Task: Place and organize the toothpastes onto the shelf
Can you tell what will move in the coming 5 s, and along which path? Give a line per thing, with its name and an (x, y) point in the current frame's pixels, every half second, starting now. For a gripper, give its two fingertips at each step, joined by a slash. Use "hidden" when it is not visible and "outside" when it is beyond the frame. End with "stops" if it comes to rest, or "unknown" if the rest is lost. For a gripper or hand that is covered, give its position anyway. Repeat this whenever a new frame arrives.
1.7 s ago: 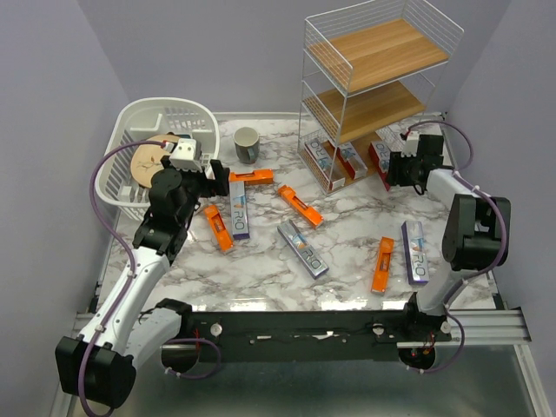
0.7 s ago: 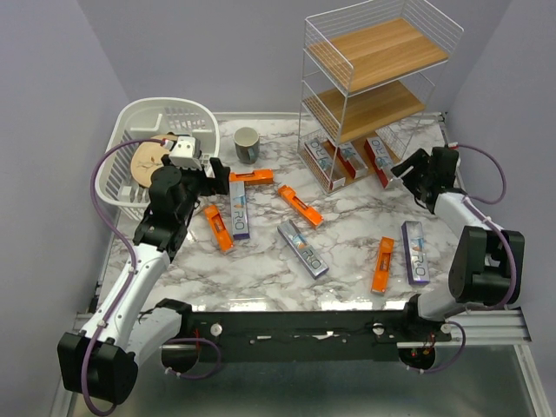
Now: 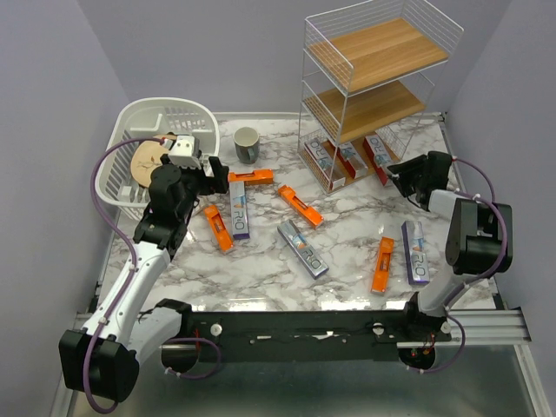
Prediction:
red and silver toothpaste box: (379, 160) (376, 154) (372, 148) stops
robot's left gripper: (196, 164)/(227, 166) (196, 164)/(226, 166) (197, 165)/(227, 167) (197, 163)/(226, 165) (194, 161)/(224, 163) (201, 161)/(232, 167) (200, 180)/(231, 187) (204, 182)/(235, 189) stops
robot's right gripper: (390, 167)/(395, 181) (387, 153)/(391, 166) (385, 149)/(388, 161) (384, 149)/(388, 162) (393, 163)/(408, 179) (364, 207)/(385, 212) (334, 241)/(355, 239) (315, 241)/(339, 235) (300, 260)/(323, 249) (303, 272)/(325, 262) (303, 276)/(316, 269)

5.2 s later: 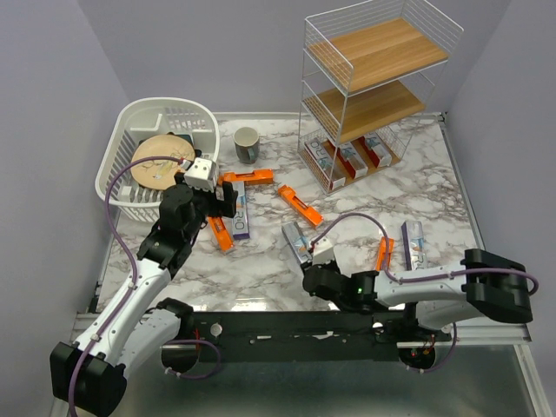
purple and silver toothpaste box: (301, 250) (343, 213) (375, 157) (363, 130) (346, 122) (336, 118) (337, 120) (334, 116) stops
robot's left gripper: (207, 185)/(237, 191) (207, 185)/(237, 191) (207, 185)/(237, 191) (207, 184)/(237, 191) (207, 184)/(237, 191) (207, 184)/(237, 191) (207, 184)/(237, 191) (207, 184)/(237, 190) (206, 183)/(236, 190) (205, 182)/(235, 189) (194, 177)/(225, 183)
robot's right gripper: (306, 276)/(320, 269) (330, 253)/(346, 249) (371, 201)/(388, 200) (365, 155)/(382, 152) (345, 141)/(361, 137) (340, 140)/(362, 133) (345, 145)/(364, 139) (341, 140)/(355, 134) (337, 139)/(354, 132) (341, 159)/(369, 148) (298, 238)/(321, 225)

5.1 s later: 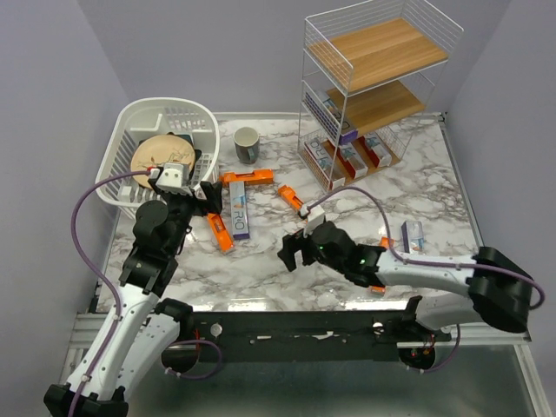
purple and silver toothpaste box: (239, 209) (239, 209) (239, 209) (249, 212) (281, 227) (283, 228) (284, 231) (303, 227) (354, 207) (392, 157) (380, 129)
robot's right gripper: (279, 250)/(302, 236) (222, 227)/(249, 217) (227, 230)/(250, 224) (247, 233)/(262, 229) (281, 250)/(295, 244) (284, 256)/(304, 249) (285, 252)/(299, 248) (301, 249)/(316, 244) (352, 230)/(369, 229) (397, 187)/(417, 188) (378, 146)/(396, 143)

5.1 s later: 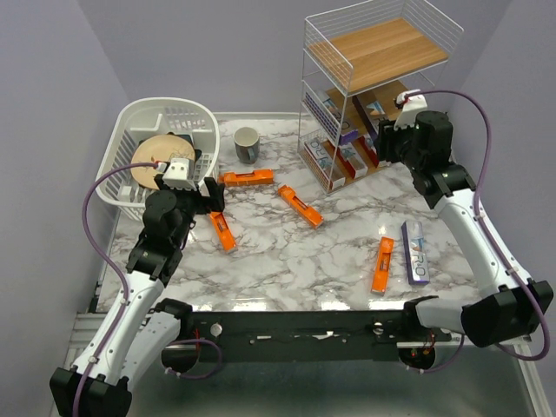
purple and silver toothpaste box: (372, 123) (371, 109) (365, 106) (360, 107) stops
purple and silver toothpaste box: (415, 252) (415, 252) (415, 252) (415, 252) (415, 252) (415, 252) (415, 252) (415, 252) (415, 252) (413, 251) (407, 242)
robot's left gripper: (191, 180)/(222, 182) (193, 181)/(223, 184) (195, 181)/(225, 185) (195, 182)/(225, 185) (195, 181)/(225, 185) (195, 181)/(225, 185) (194, 180)/(225, 184) (199, 180)/(229, 186) (208, 182)/(238, 191) stops
robot's right gripper: (375, 141)/(392, 137) (371, 121)/(386, 115) (365, 125)/(380, 120) (361, 126)/(380, 120) (363, 120)/(378, 116) (360, 119)/(376, 114) (365, 119)/(391, 112) (392, 163)/(424, 168) (401, 217)/(429, 229) (400, 232)/(424, 246) (400, 227)/(415, 236)

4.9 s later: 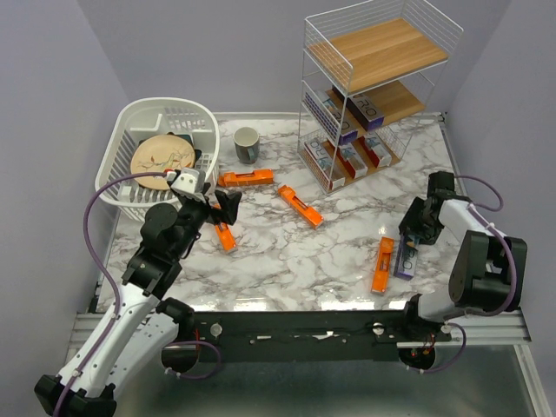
purple and silver toothpaste box: (408, 248) (404, 224) (404, 224) (404, 224) (403, 223) (408, 182) (414, 141) (412, 115) (404, 106) (398, 103) (395, 99)
robot's right gripper: (401, 232)/(417, 242) (396, 202)/(417, 215) (391, 221)/(413, 235) (390, 236)/(408, 249) (390, 238)/(404, 247) (402, 225)/(416, 233) (412, 171)/(428, 174) (405, 140)/(420, 141) (397, 126)/(414, 126) (395, 127)/(411, 126) (394, 113)/(410, 110)

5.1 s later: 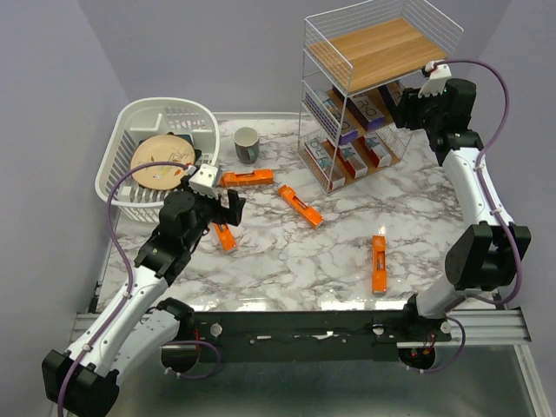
orange toothpaste box: (379, 263) (379, 263) (379, 263) (379, 263) (379, 263) (379, 263) (379, 263) (379, 263) (379, 263) (377, 263) (359, 262)
robot's right gripper: (392, 111)/(408, 109) (389, 114)/(409, 110) (392, 122)/(409, 119) (392, 113)/(407, 109) (396, 112)/(410, 107) (391, 116)/(413, 108) (389, 144)/(416, 140) (380, 207)/(404, 214) (368, 241)/(393, 251) (362, 251)/(385, 258) (340, 247)/(354, 248)

